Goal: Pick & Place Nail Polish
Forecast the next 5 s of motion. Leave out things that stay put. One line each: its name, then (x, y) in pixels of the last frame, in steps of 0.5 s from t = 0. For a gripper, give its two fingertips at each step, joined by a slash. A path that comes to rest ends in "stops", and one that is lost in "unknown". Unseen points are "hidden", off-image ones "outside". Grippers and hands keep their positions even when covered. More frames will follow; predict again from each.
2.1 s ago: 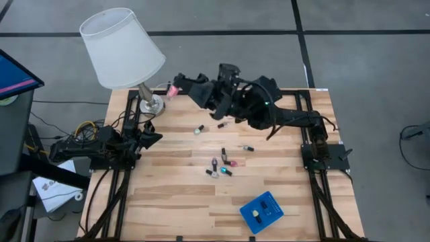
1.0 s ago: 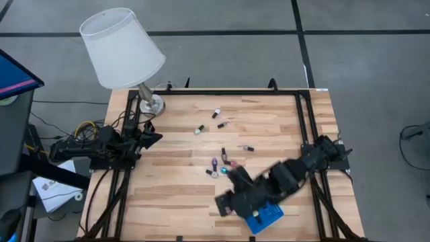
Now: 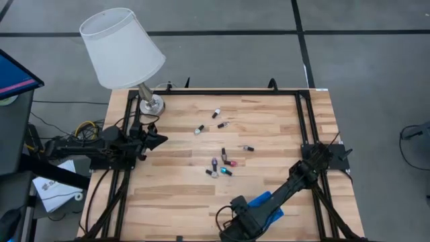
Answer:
robot's left gripper: (168, 138)/(168, 139) (171, 140)/(171, 140) (171, 140)/(171, 140) (170, 140)/(170, 140) (161, 135)/(161, 135) stops
robot's right gripper: (246, 219)/(249, 218) (252, 213)/(254, 211) (251, 214)/(254, 212) (245, 206)/(253, 200) (239, 146)/(246, 137) (251, 141)/(255, 131) (251, 145)/(254, 136) (251, 152)/(252, 144) (251, 150)/(252, 146) (252, 149)/(253, 147) (253, 154)/(256, 143)

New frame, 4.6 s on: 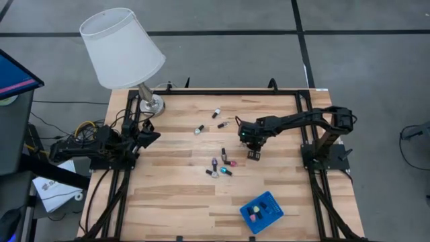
silver nail polish bottle: (247, 147) hidden hidden hidden hidden hidden hidden (234, 122) (229, 123) (210, 146) (191, 169)
robot's right gripper: (252, 149)/(253, 147) (254, 155)/(255, 143) (255, 153)/(252, 141) (256, 154)/(250, 145) (254, 153)/(250, 146) (251, 151)/(250, 149) (241, 144)/(241, 142) (229, 120)/(230, 118) (237, 125)/(236, 122) (228, 159)/(226, 155) (189, 171)/(188, 167)

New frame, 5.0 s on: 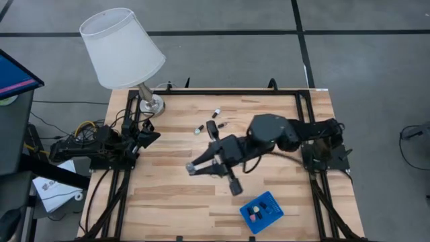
silver nail polish bottle: (191, 169) (194, 147) (202, 122) (196, 111) (178, 111) (257, 192) hidden (194, 135) (236, 188) hidden hidden
robot's right gripper: (189, 171)/(188, 167) (191, 149)/(191, 146) (207, 122)/(206, 119) (202, 90)/(201, 89) (171, 94)/(171, 95) (246, 183)/(251, 182) outside (191, 138)/(192, 135) (236, 191)/(238, 190) (255, 217)/(257, 216) (265, 219)/(267, 218)

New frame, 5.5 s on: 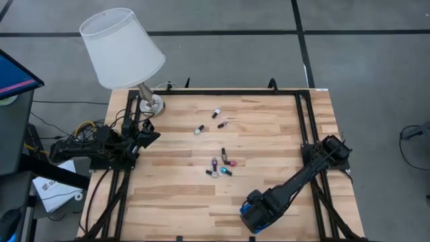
robot's right gripper: (263, 221)/(268, 217) (249, 215)/(255, 206) (230, 167)/(235, 159) (229, 155)/(231, 145) (228, 151)/(229, 141) (230, 151)/(231, 141) (233, 149)/(234, 139) (240, 153)/(241, 143) (232, 168)/(232, 158) stops

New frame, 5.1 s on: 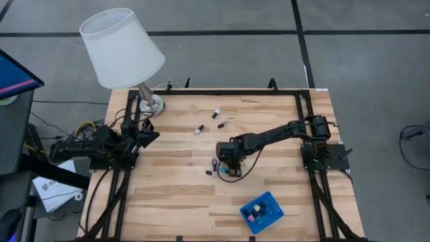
red nail polish bottle: hidden hidden hidden (221, 147) (235, 126) (252, 136) (239, 140) (233, 138) hidden hidden (292, 179)
robot's right gripper: (230, 166)/(231, 160) (231, 165)/(231, 160) (229, 163)/(230, 159) (220, 151)/(221, 146) (234, 132)/(232, 126) (256, 139)/(251, 131) (232, 146)/(230, 140) (237, 142)/(238, 137) (270, 147)/(273, 143) (287, 173)/(290, 169) (291, 182)/(295, 178)

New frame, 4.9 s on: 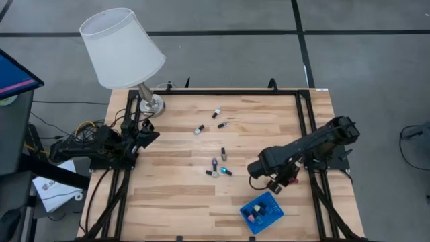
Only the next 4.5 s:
red nail polish bottle: (292, 179) hidden hidden hidden hidden hidden hidden (266, 214) stops
robot's right gripper: (292, 182)/(295, 178) (271, 183)/(273, 178) (266, 204)/(265, 198) (263, 216)/(262, 210) (265, 218)/(264, 213) (266, 218)/(264, 211) (264, 215)/(263, 203) (237, 166)/(244, 157) (224, 153)/(232, 147) (217, 149)/(226, 144)

